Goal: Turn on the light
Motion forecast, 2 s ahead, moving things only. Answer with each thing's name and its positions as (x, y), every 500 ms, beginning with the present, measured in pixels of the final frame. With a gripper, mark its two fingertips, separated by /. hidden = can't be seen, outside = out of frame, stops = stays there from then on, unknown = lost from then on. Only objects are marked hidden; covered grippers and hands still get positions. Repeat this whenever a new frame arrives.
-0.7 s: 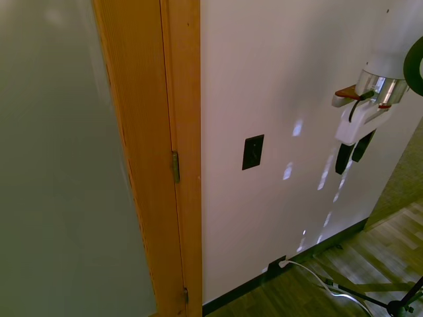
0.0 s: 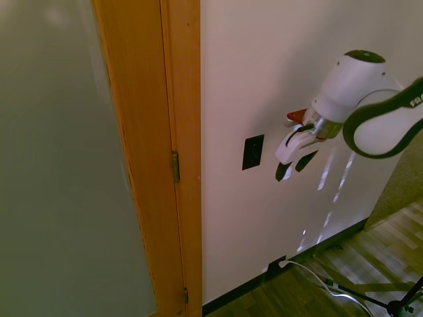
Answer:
robot gripper: (278, 180)/(297, 171) (262, 172)/(282, 164) (254, 166)/(274, 160) (254, 164)/(267, 160) (254, 162)/(260, 160)

